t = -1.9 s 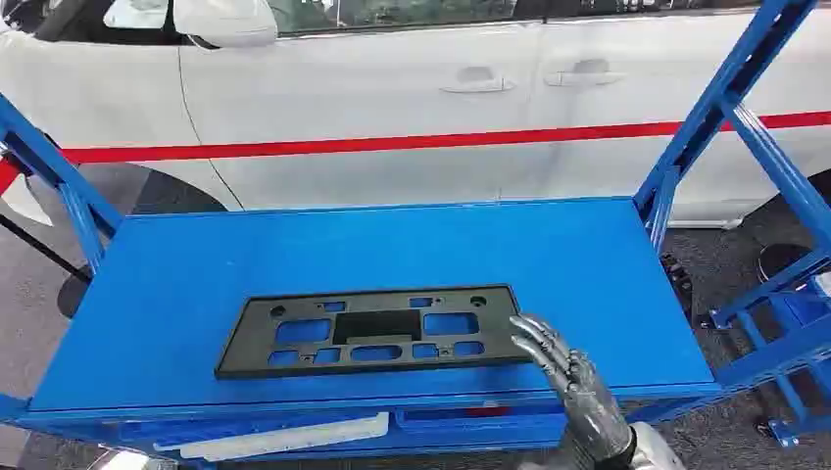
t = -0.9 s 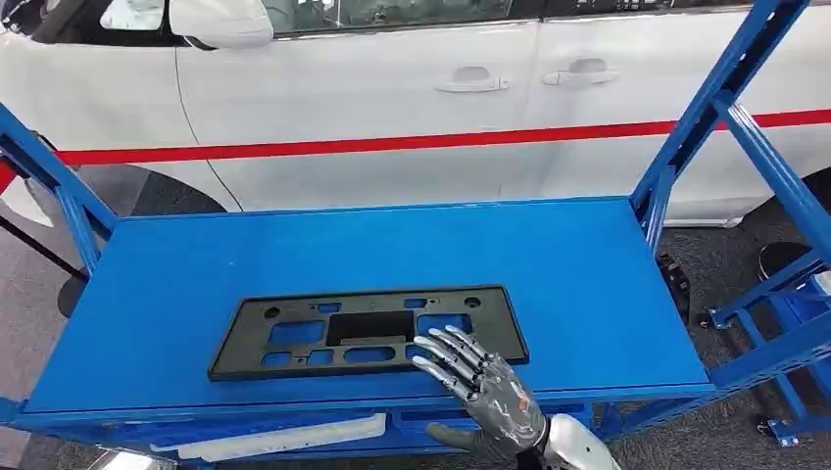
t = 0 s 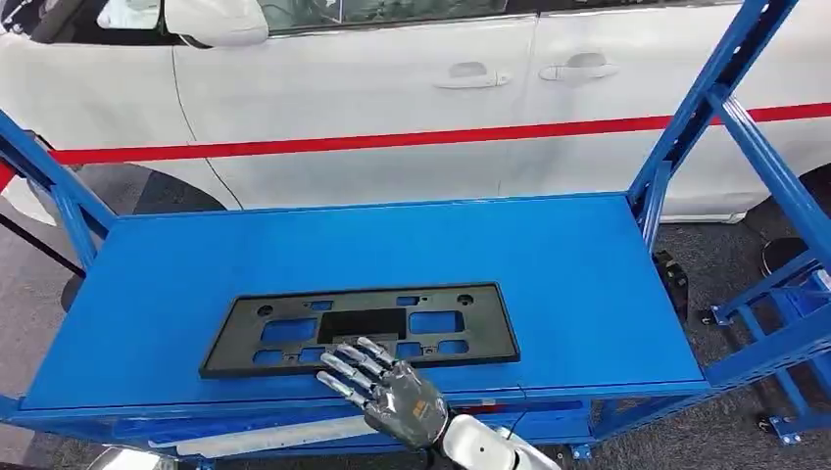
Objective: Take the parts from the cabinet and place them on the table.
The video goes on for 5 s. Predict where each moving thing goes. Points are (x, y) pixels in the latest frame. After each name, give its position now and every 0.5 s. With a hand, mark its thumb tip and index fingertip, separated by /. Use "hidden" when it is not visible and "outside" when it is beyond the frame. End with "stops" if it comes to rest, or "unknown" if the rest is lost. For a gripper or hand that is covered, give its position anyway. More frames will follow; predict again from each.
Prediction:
black license plate bracket: (362, 328) (383, 327) (362, 328) (376, 328) (380, 327) (387, 323) (369, 318) (396, 280) (407, 270) (399, 261) (414, 224)
right robot hand: (365, 417)/(318, 375) (347, 417)/(293, 378) (338, 396)/(286, 353) (329, 390)/(276, 352) (326, 383)/(274, 348) (331, 360)/(284, 323) (330, 352)/(284, 316) (375, 302)/(356, 265) (389, 295)/(381, 272) (389, 287)/(378, 267) (403, 267)/(403, 243)

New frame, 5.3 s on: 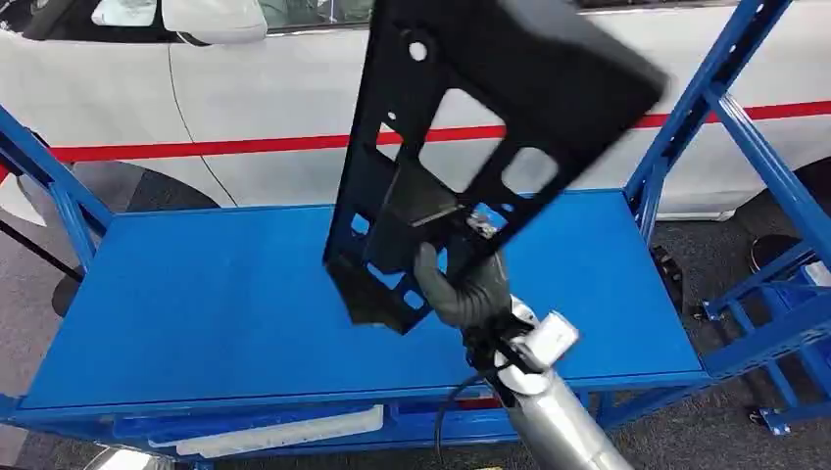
black license plate bracket: (448, 175) (523, 241) (527, 261) (513, 271) (506, 283) (516, 280) (507, 251) (503, 238) (492, 230) (488, 237) (503, 257)
right robot hand: (426, 245)/(448, 216) (519, 326)/(546, 281) (529, 349)/(556, 302) (519, 355)/(552, 310) (517, 363)/(554, 320) (526, 358)/(563, 315) (518, 328)/(554, 284) (515, 317)/(551, 272) (507, 308)/(542, 263) (505, 310)/(540, 267) (517, 331)/(554, 287)

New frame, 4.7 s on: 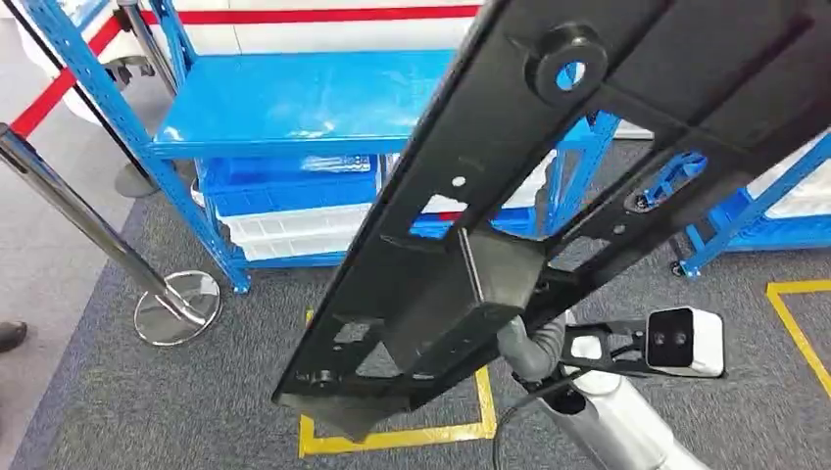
black license plate bracket: (491, 244) (510, 266) (500, 269) (500, 273) (503, 278) (452, 307) (366, 352) (279, 396) (326, 343) (365, 301) (379, 295)
right robot hand: (508, 316)/(543, 273) (523, 341)/(562, 296) (497, 356)/(506, 271) (490, 373)/(500, 274) (492, 381)/(504, 280) (465, 390)/(476, 304) (418, 400)/(427, 339) (370, 410)/(378, 374) (383, 392)/(395, 337) (394, 375)/(411, 306) (406, 367)/(425, 297)

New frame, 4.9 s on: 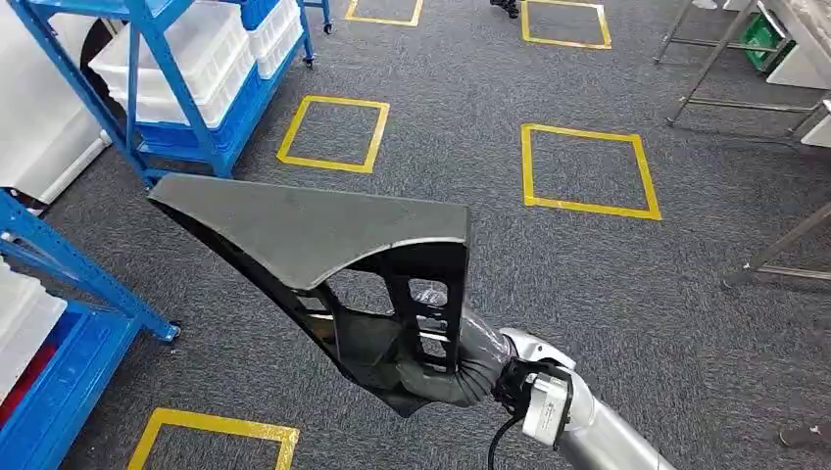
black license plate bracket: (370, 299) (415, 280) (417, 277) (418, 274) (420, 268) (424, 259) (427, 251) (438, 245) (433, 257) (424, 267) (440, 227)
right robot hand: (399, 370)/(419, 297) (436, 356)/(449, 296) (435, 356)/(447, 294) (434, 356)/(445, 293) (436, 351)/(447, 286) (440, 343)/(453, 276) (444, 336)/(459, 266) (452, 327)/(469, 259) (447, 332)/(464, 268) (442, 338)/(456, 274) (455, 300)/(475, 241)

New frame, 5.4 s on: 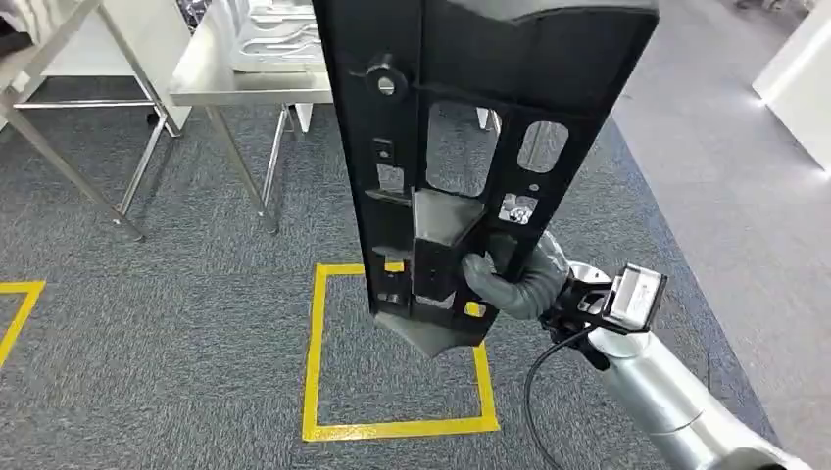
black license plate bracket: (457, 184) (465, 187) (472, 190) (479, 189) (486, 191) (493, 207) (497, 218) (495, 203) (493, 188) (506, 196) (519, 203)
right robot hand: (469, 261)/(496, 206) (477, 263)/(504, 209) (485, 265)/(512, 211) (492, 263)/(520, 209) (498, 265)/(526, 211) (504, 278)/(529, 224) (513, 290)/(535, 234) (504, 281)/(534, 228) (496, 273)/(534, 222) (506, 280)/(542, 226) (516, 288)/(551, 230)

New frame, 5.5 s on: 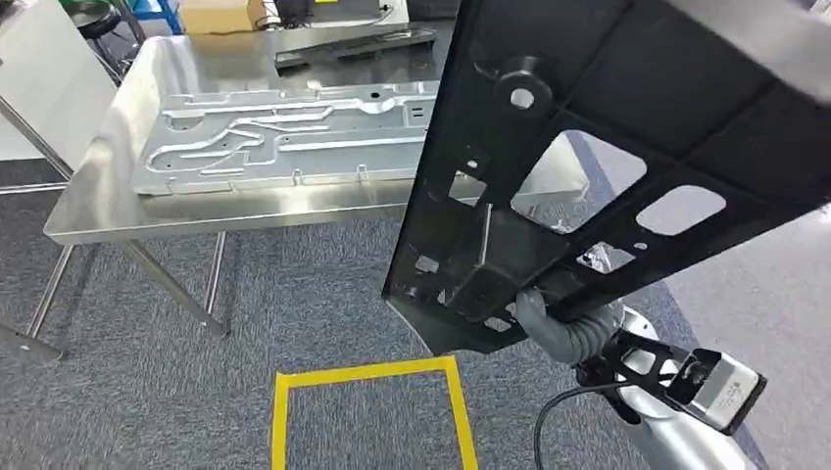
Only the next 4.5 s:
black license plate bracket: (532, 210) (535, 213) (527, 241) (519, 269) (501, 288) (499, 308) (500, 309) (494, 210) (487, 88) (364, 91)
right robot hand: (526, 296)/(560, 234) (527, 300)/(562, 234) (525, 325)/(547, 258) (523, 351)/(532, 283) (506, 371)/(506, 303) (500, 391)/(495, 322) (501, 395)/(491, 322) (495, 295)/(505, 232) (487, 170)/(523, 122) (423, 156)/(426, 114)

